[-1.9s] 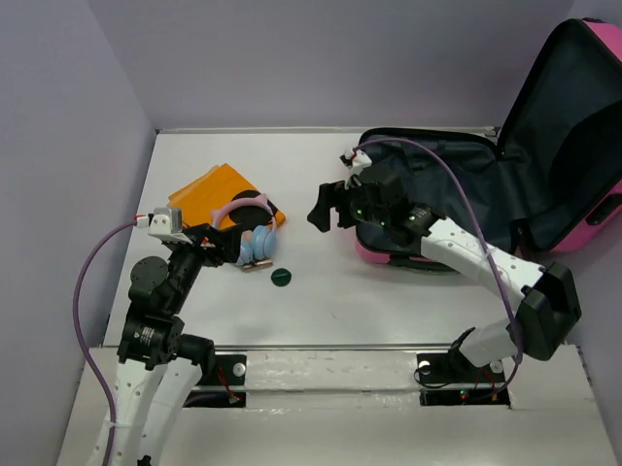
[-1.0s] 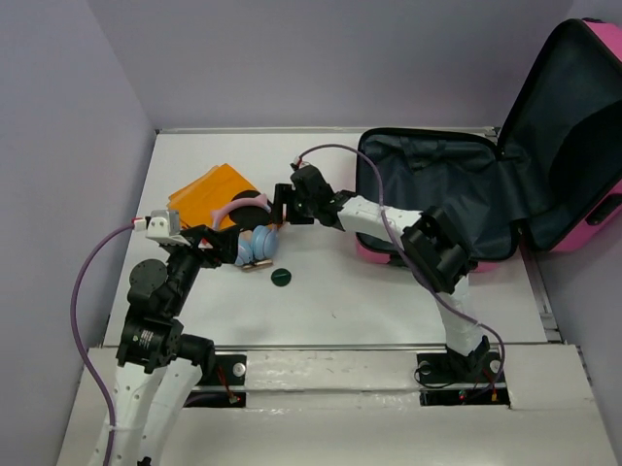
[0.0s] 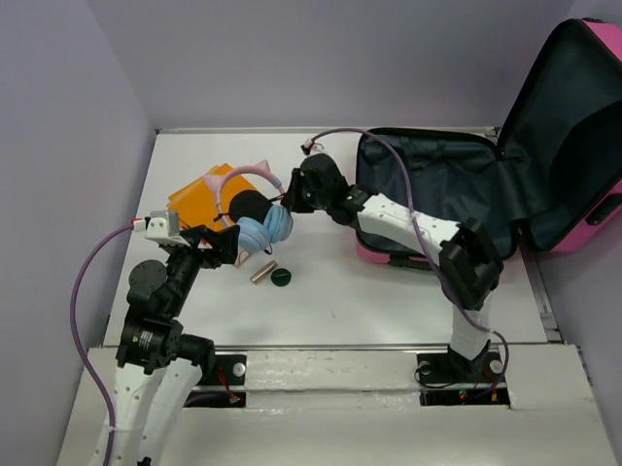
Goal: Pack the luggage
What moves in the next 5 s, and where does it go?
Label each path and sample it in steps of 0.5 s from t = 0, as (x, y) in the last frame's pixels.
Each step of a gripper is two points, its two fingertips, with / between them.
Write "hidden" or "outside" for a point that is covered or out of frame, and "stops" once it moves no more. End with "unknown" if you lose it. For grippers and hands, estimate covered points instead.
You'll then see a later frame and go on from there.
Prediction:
pink and blue cat-ear headphones: (250, 207) (419, 161) (408, 197) stops
rose-gold lipstick tube: (263, 272) (259, 266) (254, 261) (254, 261) (254, 261) (263, 262) (268, 265) (295, 230) hidden hidden (436, 237)
round dark green compact: (281, 278) (281, 278) (281, 278) (281, 278) (281, 278) (281, 278) (307, 278) (325, 278) (325, 278) (325, 278) hidden
robot's right gripper: (284, 200)/(286, 200) (443, 174)/(448, 177) (351, 190)/(365, 190) (254, 254)/(276, 247) (246, 254)/(264, 252) (259, 248)/(271, 246) (265, 256)/(270, 255) (273, 236)/(279, 235) (401, 180)/(423, 186) (325, 232)/(342, 226) (323, 288)/(340, 279)

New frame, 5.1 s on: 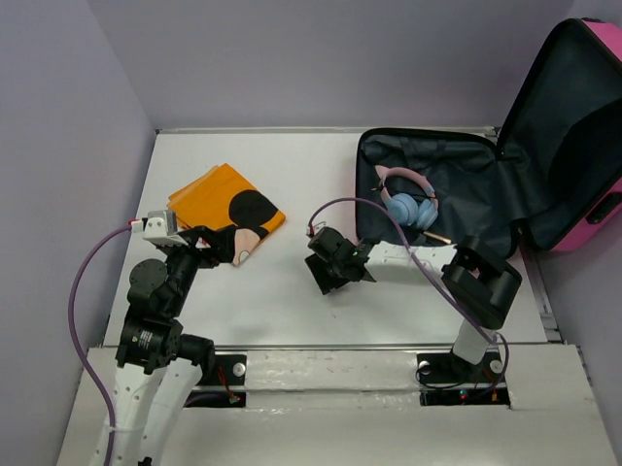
folded orange cartoon cloth: (226, 213) (226, 213) (226, 213) (226, 213) (218, 209) (221, 211) (248, 222) (275, 234) (275, 234) (275, 234) (302, 216)
robot's left gripper: (200, 226)/(233, 224) (200, 226)/(232, 223) (207, 229)/(238, 220) (194, 218)/(226, 207) (188, 216)/(221, 204) (193, 215)/(225, 205) (221, 225)/(251, 216) (220, 219)/(249, 215) (222, 227)/(248, 223) (240, 223)/(240, 223) (271, 191)/(271, 191)
robot's right gripper: (320, 287)/(337, 277) (321, 273)/(322, 272) (401, 184)/(430, 188) (295, 210)/(323, 206) (248, 235)/(272, 239) (256, 237)/(256, 237) (331, 235)/(331, 235) (323, 241)/(337, 236) (313, 248)/(335, 242) (308, 241)/(308, 241) (324, 195)/(325, 195)

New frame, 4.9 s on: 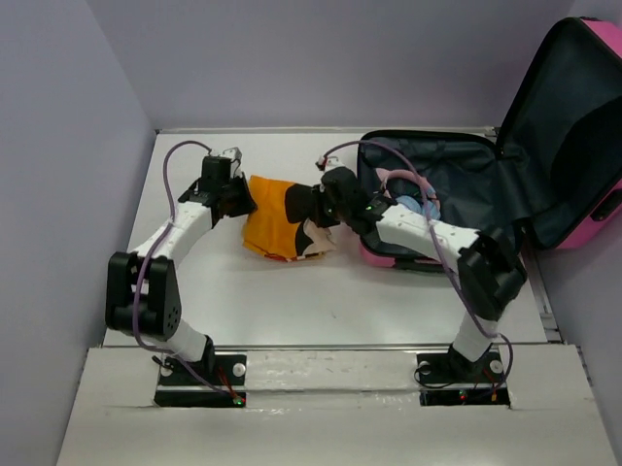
folded orange cartoon cloth: (289, 218) (355, 208) (422, 197) (422, 197) (422, 197) (422, 197) (422, 197) (422, 197) hidden hidden hidden
pink hard-shell suitcase: (497, 163) (497, 163) (497, 163) (497, 163) (497, 163) (497, 163) (492, 162) (450, 175) (442, 180) (439, 182) (433, 182)
robot's left gripper: (256, 208)/(256, 208) (378, 135)/(379, 135) (338, 183)/(368, 183) (325, 232)/(354, 239) (310, 258)/(337, 266) (313, 255)/(339, 265) (312, 255)/(339, 264) (285, 243)/(315, 247) (269, 224)/(298, 220) (308, 213)/(334, 211) (322, 216)/(347, 216)
robot's right gripper: (314, 214)/(315, 214) (432, 156)/(434, 156) (454, 143)/(490, 153) (586, 132)/outside (602, 123)/outside outside outside (400, 192)/(424, 186) (378, 149)/(406, 139) (431, 54)/(468, 54) (510, 161)/(531, 186)

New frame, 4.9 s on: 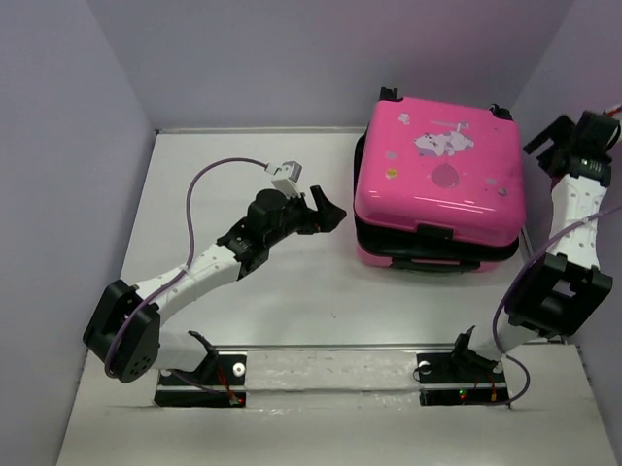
pink hard-shell suitcase: (439, 183) (408, 177) (348, 175) (318, 176) stops
robot's left gripper: (320, 213)/(345, 212) (320, 236)/(345, 236) (265, 230)/(293, 223) (234, 205)/(262, 195) (212, 211)/(236, 193) (223, 192)/(234, 172) (237, 224)/(235, 203) (248, 232)/(240, 208) (235, 200)/(238, 187) (251, 211)/(260, 201) (225, 220)/(239, 204)
robot's right gripper: (529, 147)/(555, 171) (486, 164)/(506, 184) (383, 155)/(402, 160) (383, 172)/(400, 176) (392, 182)/(413, 187) (394, 179)/(413, 187) (397, 176)/(416, 184) (398, 178)/(415, 185) (403, 186)/(421, 194) (409, 187)/(427, 190) (387, 200)/(402, 199)

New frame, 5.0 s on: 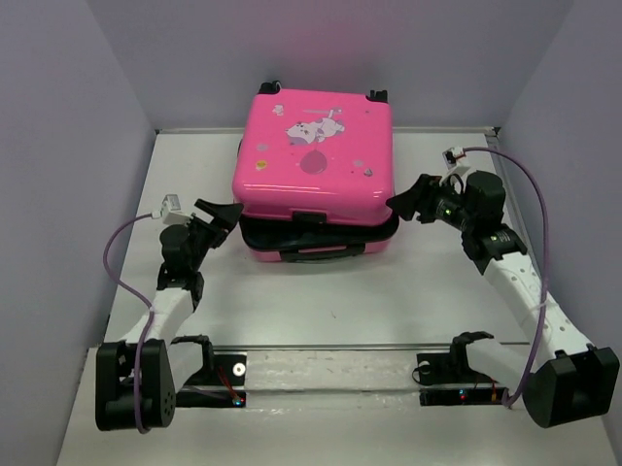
pink hard-shell suitcase: (316, 175) (316, 175) (316, 175) (323, 177) (323, 183) (312, 189) (306, 191) (300, 188) (295, 185) (293, 183) (292, 182)
robot's left gripper: (226, 220)/(240, 204) (221, 196)/(237, 181) (221, 123)/(240, 108) (252, 148)/(269, 134) (273, 172)/(293, 161) (218, 206)/(237, 188) (198, 212)/(213, 199) (213, 251)/(223, 239) (184, 209)/(198, 193) (255, 256)/(255, 256) (281, 269)/(284, 268)
robot's right gripper: (386, 200)/(401, 199) (379, 180)/(403, 181) (377, 144)/(399, 153) (377, 147)/(392, 156) (384, 138)/(399, 148) (372, 164)/(388, 172) (395, 219)/(395, 219) (373, 248)/(373, 248) (357, 240)/(359, 240) (361, 243)/(372, 238) (353, 244)/(363, 236)

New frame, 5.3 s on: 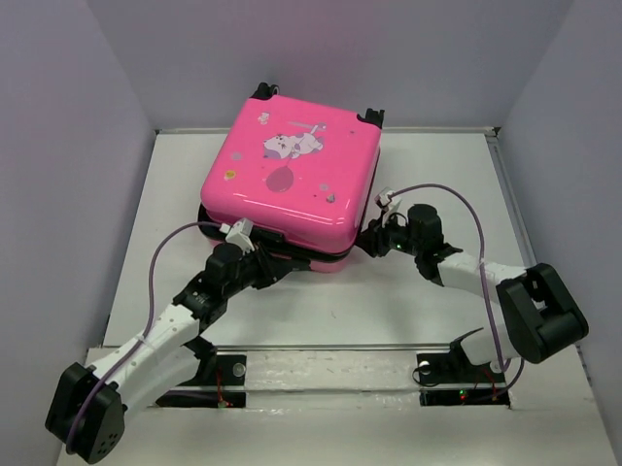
pink hard-shell suitcase: (292, 182) (292, 182) (293, 182) (295, 182) (295, 183) (305, 182) (344, 183) (343, 192) (360, 195) (360, 196) (332, 200)
robot's left gripper: (287, 267)/(290, 266) (296, 263)/(300, 262) (308, 249)/(313, 248) (302, 242)/(319, 240) (168, 203)/(183, 185) (205, 215)/(207, 211) (259, 225)/(260, 223) (247, 230)/(249, 227) (271, 248)/(274, 245) (275, 254)/(279, 252) (286, 277)/(300, 273)
robot's right gripper: (352, 240)/(357, 234) (356, 237)/(356, 237) (346, 270)/(346, 270) (323, 268)/(323, 268) (327, 263)/(327, 263) (327, 264)/(327, 264) (300, 254)/(300, 254) (283, 275)/(292, 266) (416, 155)/(451, 162) (411, 157)/(429, 167) (366, 126)/(380, 133)

